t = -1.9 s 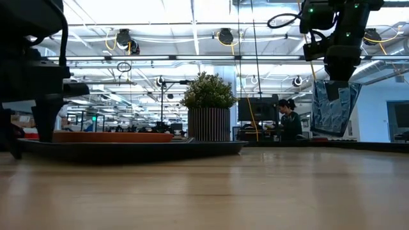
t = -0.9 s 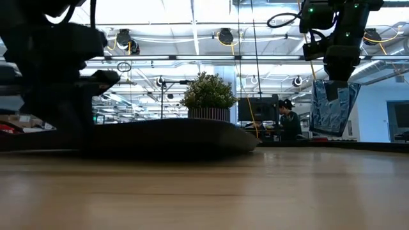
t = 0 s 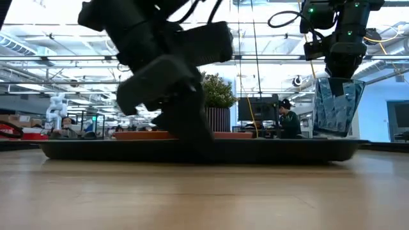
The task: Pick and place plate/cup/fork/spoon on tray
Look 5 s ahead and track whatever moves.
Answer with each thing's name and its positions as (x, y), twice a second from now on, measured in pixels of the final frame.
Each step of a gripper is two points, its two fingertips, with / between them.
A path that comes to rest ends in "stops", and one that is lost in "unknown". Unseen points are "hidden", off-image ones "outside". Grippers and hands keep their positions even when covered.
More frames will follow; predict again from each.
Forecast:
black tray: (199, 150) (181, 151) (182, 151) (180, 151) (178, 151) (181, 153) (184, 155) stops
orange plate: (183, 137) (169, 137) (162, 135) (164, 135) stops
clear blue textured cup: (336, 106) (328, 96) (330, 96) (332, 96) (334, 95) (325, 85) (316, 75) (297, 68) (244, 71) (190, 74) (158, 83)
robot's left gripper: (215, 151)/(214, 153) (220, 150)/(223, 152) (222, 144)/(224, 145) (222, 147)/(224, 148) (221, 147)/(223, 148) (222, 146)/(225, 148) (232, 109)/(236, 106) (191, 7)/(195, 0) (150, 16)/(155, 10) (144, 62)/(151, 61) (138, 56)/(144, 55)
robot's right gripper: (331, 94)/(331, 94) (322, 85)/(322, 85) (323, 84)/(323, 84) (323, 84)/(323, 84) (328, 85)/(328, 85) (328, 85)/(328, 85) (323, 82)/(323, 82) (290, 60)/(290, 60) (230, 56)/(230, 56) (189, 66)/(189, 66) (163, 76)/(163, 76)

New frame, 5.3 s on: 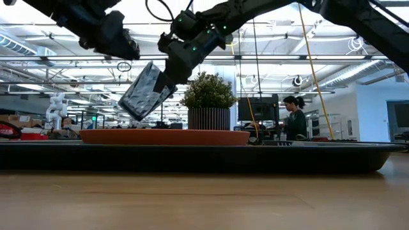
clear blue textured cup: (148, 91) (148, 101) (148, 111) (178, 113) (208, 114) (226, 116) stops
robot's left gripper: (135, 59)/(141, 58) (130, 65)/(136, 66) (130, 65)/(136, 66) (130, 65)/(136, 66) (131, 65)/(137, 66) (131, 65)/(137, 66) (134, 63)/(139, 63) (170, 36)/(174, 33) (199, 45)/(198, 43) (211, 79)/(204, 81) (209, 97)/(201, 101)
robot's right gripper: (158, 87)/(158, 87) (155, 91)/(155, 91) (161, 106)/(161, 106) (182, 113)/(182, 113) (216, 110)/(216, 110) (230, 115)/(230, 115) (232, 102)/(232, 104) (254, 46)/(256, 52) (264, 55)/(268, 61) (269, 50)/(271, 57) (269, 42)/(271, 48)

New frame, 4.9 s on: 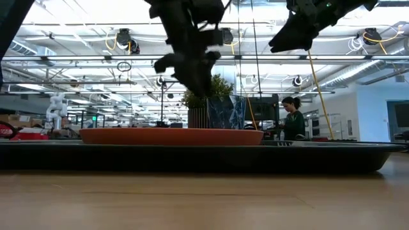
clear blue textured cup: (226, 118) (218, 116) (212, 93) (162, 100) (133, 109) (122, 110) (121, 118) stops
robot's left gripper: (210, 93)/(201, 96) (210, 111)/(201, 114) (203, 93)/(203, 93) (147, 89)/(147, 89) (128, 97)/(128, 97) (109, 107)/(108, 107) (112, 111)/(109, 111) (111, 111)/(108, 111) (130, 86)/(128, 85) (146, 96)/(143, 95) (131, 134)/(128, 134)
robot's right gripper: (269, 43)/(271, 48) (270, 45)/(272, 50) (269, 46)/(272, 50) (270, 50)/(273, 54) stops

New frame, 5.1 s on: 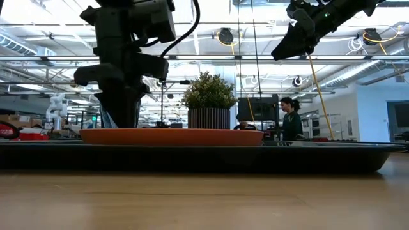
orange plate: (171, 137) (164, 137) (162, 137) (161, 138) (160, 138) (157, 138) (154, 138) stops
robot's left gripper: (129, 135)/(126, 135) (116, 136)/(112, 137) (117, 132)/(113, 132) (143, 103)/(140, 102) (102, 131)/(96, 131) (90, 139)/(85, 140) (101, 128)/(97, 129) (183, 60)/(183, 60) outside outside outside
robot's right gripper: (272, 52)/(275, 56) (272, 53)/(275, 56) (272, 53)/(275, 56) (272, 53)/(275, 56) (272, 53)/(275, 57) (272, 53)/(275, 56) (272, 53)/(275, 56) (268, 35)/(263, 42) (278, 65)/(279, 68) (283, 66)/(283, 71) (300, 89)/(311, 93)

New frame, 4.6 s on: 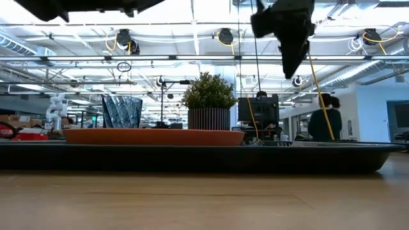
black tray: (187, 157) (187, 157) (187, 157) (187, 157) (187, 157) (187, 157) (187, 157) (191, 157) (195, 157) stops
robot's right gripper: (286, 72)/(288, 76) (292, 95)/(305, 98) (276, 106)/(295, 111) (291, 125)/(313, 128) (290, 136)/(315, 139) (284, 135)/(301, 138) (276, 148)/(294, 151) (297, 151)/(315, 152) (295, 133)/(311, 134) (269, 126)/(285, 130) (260, 139)/(276, 144)

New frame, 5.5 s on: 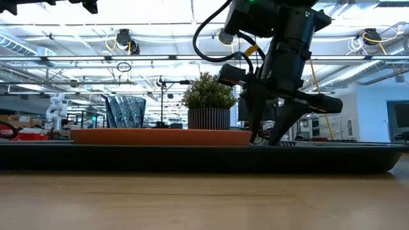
black tray: (195, 157) (191, 157) (187, 157) (184, 157) stops
orange plate: (161, 138) (157, 138) (151, 138) (148, 138) stops
metal spoon: (258, 143) (256, 143) (253, 143) (250, 143) stops
robot's left gripper: outside outside outside outside outside outside outside (123, 3)/(122, 0) (124, 11)/(123, 8) (124, 5)/(124, 2) (124, 11)/(124, 8)
robot's right gripper: (252, 137)/(267, 142) (248, 147)/(264, 152) (250, 148)/(260, 151) (252, 144)/(256, 146) (254, 138)/(258, 139) (271, 107)/(275, 109) (316, 96)/(320, 97) (313, 90)/(313, 90) (330, 106)/(330, 106) (301, 79)/(301, 79) (300, 67)/(300, 67)

